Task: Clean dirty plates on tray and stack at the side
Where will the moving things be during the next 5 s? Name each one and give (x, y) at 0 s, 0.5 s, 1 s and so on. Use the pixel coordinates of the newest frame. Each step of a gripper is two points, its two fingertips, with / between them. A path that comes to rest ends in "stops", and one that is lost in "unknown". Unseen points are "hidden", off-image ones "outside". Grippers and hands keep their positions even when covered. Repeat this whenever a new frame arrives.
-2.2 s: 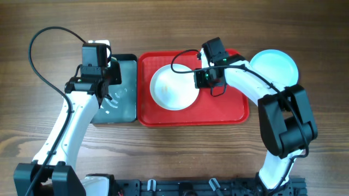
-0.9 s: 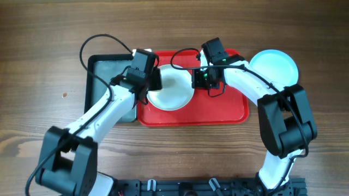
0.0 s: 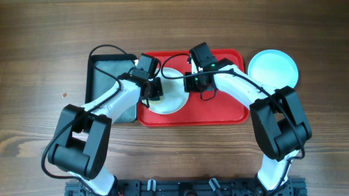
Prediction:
white plate: (165, 91) (165, 91) (165, 91) (165, 91) (165, 91) (165, 91) (165, 91) (164, 90) (162, 90) (164, 89) (142, 78)
green and yellow sponge: (154, 91) (161, 83) (166, 86) (164, 88) (137, 90) (120, 90) stops
robot's left gripper: (155, 91)/(155, 91) (162, 80)/(162, 80) (153, 88)/(153, 88) (164, 74)/(164, 74) (120, 87)/(120, 87) (112, 89)/(127, 87) (78, 61)/(105, 52) stops
robot's right gripper: (187, 87)/(187, 87) (188, 87)/(188, 87) (188, 87)/(188, 87) (187, 87)/(188, 87) (187, 86)/(188, 86) (181, 86)/(193, 86) (179, 86)/(196, 86) (180, 88)/(191, 89) (183, 88)/(184, 88) (186, 86)/(187, 86) (174, 66)/(174, 66)

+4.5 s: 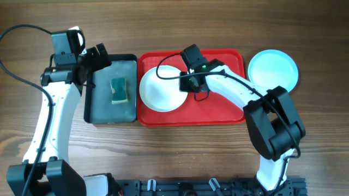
white plate: (164, 89) (142, 78) (130, 76) (122, 72) (112, 64) (104, 58) (104, 57) (117, 57) (179, 59) (241, 60) (275, 63)
robot's left gripper: (78, 61)/(105, 52) (78, 61)/(105, 52) (78, 61)/(105, 52) (71, 54)/(98, 44) (48, 62)/(72, 45) stops
robot's right gripper: (186, 86)/(187, 86) (174, 66)/(174, 66) (151, 65)/(152, 65) (148, 63)/(148, 63) (132, 60)/(132, 60) (121, 52)/(121, 52) (121, 52)/(121, 52) (121, 52)/(121, 52) (153, 59)/(153, 59) (287, 60)/(287, 60) (299, 76)/(299, 76)

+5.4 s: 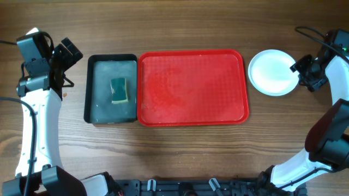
robot's left gripper: (48, 63)/(72, 46) (48, 63)/(72, 46) (48, 63)/(72, 46) (48, 63)/(72, 46) (48, 63)/(72, 46) (48, 62)/(72, 46) (48, 62)/(72, 46) (48, 62)/(72, 46) (48, 62)/(72, 46) (62, 52)/(92, 39) (43, 126)/(82, 119)
robot's right gripper: (294, 71)/(306, 84) (220, 67)/(244, 64) (218, 66)/(243, 62) (219, 65)/(243, 61) (243, 43)/(278, 36) (267, 79)/(308, 71) (251, 98)/(285, 91) (244, 103)/(274, 97) stops

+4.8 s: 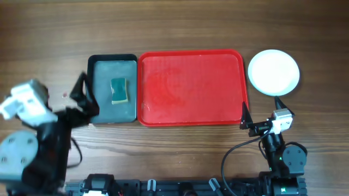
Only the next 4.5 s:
robot's left gripper: (46, 83)/(84, 73) (55, 144)/(90, 137) (72, 109)/(101, 103) (84, 98)/(111, 96) (95, 105)/(120, 102) (94, 103)/(124, 105) stops

